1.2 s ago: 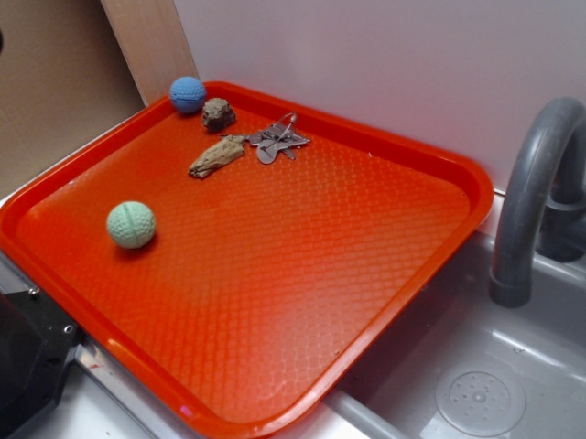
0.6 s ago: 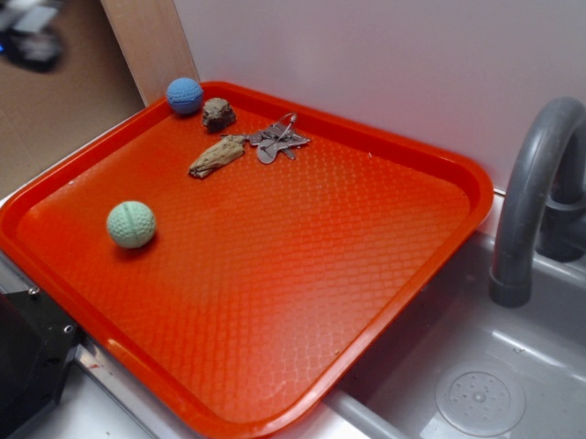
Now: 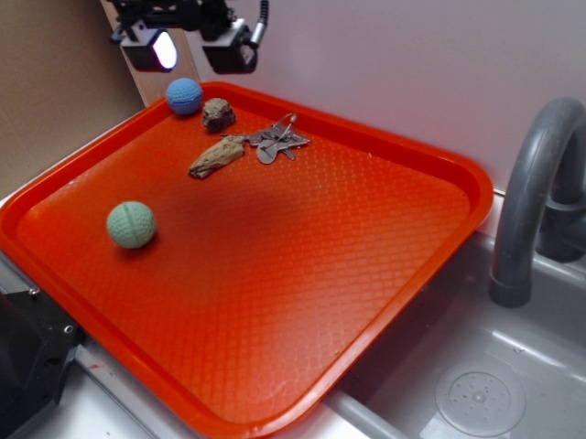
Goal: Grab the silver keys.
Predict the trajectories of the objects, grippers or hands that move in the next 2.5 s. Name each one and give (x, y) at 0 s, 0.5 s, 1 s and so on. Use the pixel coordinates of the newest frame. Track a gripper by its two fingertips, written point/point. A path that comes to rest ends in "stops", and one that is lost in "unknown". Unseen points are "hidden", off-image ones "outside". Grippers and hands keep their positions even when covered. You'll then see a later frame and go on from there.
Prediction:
silver keys on ring: (276, 140) (276, 140) (276, 140) (230, 126) (154, 104) (77, 81)
robot's right gripper: (172, 65)/(234, 65) (213, 80)/(271, 86) (258, 112)/(310, 123) (283, 127)/(312, 135) (249, 104)/(264, 108) (93, 15)/(102, 20)

